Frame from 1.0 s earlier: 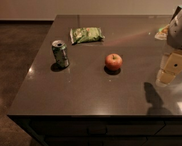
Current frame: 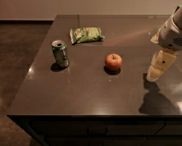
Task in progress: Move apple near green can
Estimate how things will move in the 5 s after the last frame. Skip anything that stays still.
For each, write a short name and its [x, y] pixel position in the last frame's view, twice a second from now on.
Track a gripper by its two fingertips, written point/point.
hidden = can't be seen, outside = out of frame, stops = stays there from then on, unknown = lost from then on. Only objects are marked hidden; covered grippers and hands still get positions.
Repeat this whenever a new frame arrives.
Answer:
red apple: [114, 62] [114, 62] [114, 62] [114, 62] [114, 62] [114, 62] [113, 62] [112, 60] [112, 57] [112, 48] [108, 48]
robot gripper: [150, 80]/[150, 70] [142, 78]/[142, 68] [134, 77]/[135, 67] [126, 77]/[127, 66] [119, 78]/[121, 65] [114, 77]/[116, 63] [110, 76]/[113, 61] [110, 73]/[112, 58] [111, 70]/[113, 56] [111, 60]/[113, 48] [106, 60]/[108, 48]

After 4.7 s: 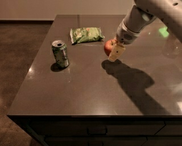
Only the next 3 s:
red apple: [113, 48] [105, 48] [99, 49] [93, 51] [87, 54] [82, 55] [78, 56]
robot gripper: [111, 60]/[113, 48] [104, 60]/[106, 48] [97, 61]/[100, 48] [91, 62]/[94, 50] [86, 66]/[89, 53] [82, 67]/[84, 54] [77, 68]/[80, 55]

